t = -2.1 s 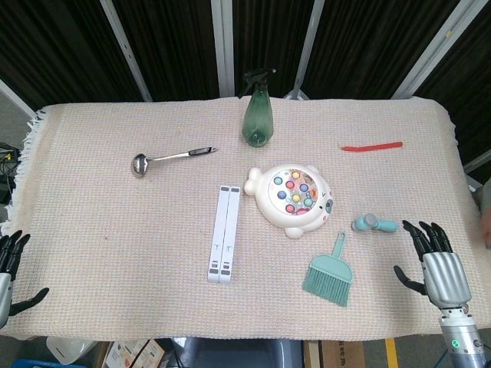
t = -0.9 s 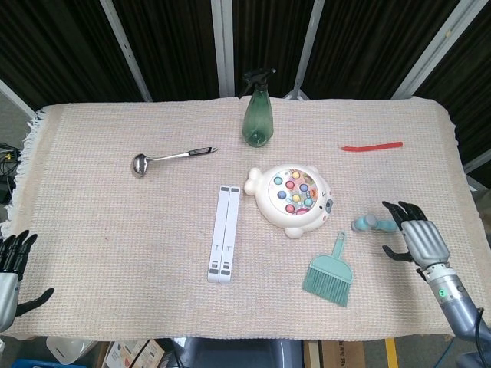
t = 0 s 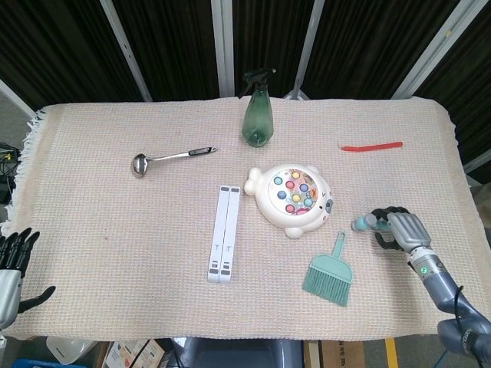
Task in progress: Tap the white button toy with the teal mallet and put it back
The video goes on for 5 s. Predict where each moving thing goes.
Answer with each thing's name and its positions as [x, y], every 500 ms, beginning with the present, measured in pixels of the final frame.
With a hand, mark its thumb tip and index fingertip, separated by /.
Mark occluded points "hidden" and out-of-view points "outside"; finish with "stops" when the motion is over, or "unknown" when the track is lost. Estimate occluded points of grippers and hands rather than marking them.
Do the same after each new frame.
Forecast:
teal toy mallet: [374, 224] [374, 224] [374, 224] [374, 223] [374, 221] [373, 217] [357, 202] [323, 195] [316, 193] [315, 193] [310, 191]
right robot hand: [377, 234]/[372, 212] [373, 231]/[369, 213] [373, 230]/[371, 214] [374, 227]/[371, 213] [374, 225]/[372, 212] [372, 223]/[373, 209] [357, 207]/[354, 193] [325, 201]/[318, 188] [317, 199]/[311, 186] [315, 199]/[309, 186] [311, 197]/[305, 182]

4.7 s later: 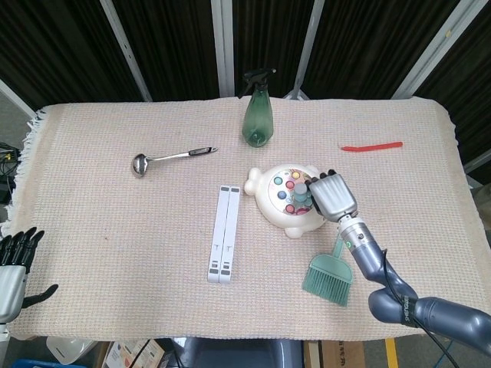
teal toy mallet: [311, 191] [309, 191] [330, 190] [354, 192] [381, 203] [380, 206] stops
right robot hand: [313, 197]/[306, 182] [310, 197]/[304, 182] [331, 197]/[326, 182] [355, 198]/[350, 185] [380, 208]/[378, 196] [379, 212]/[378, 199] [380, 212]/[379, 198] [380, 216]/[379, 197] [380, 217]/[376, 195] [378, 223]/[375, 196] [377, 225]/[375, 193]

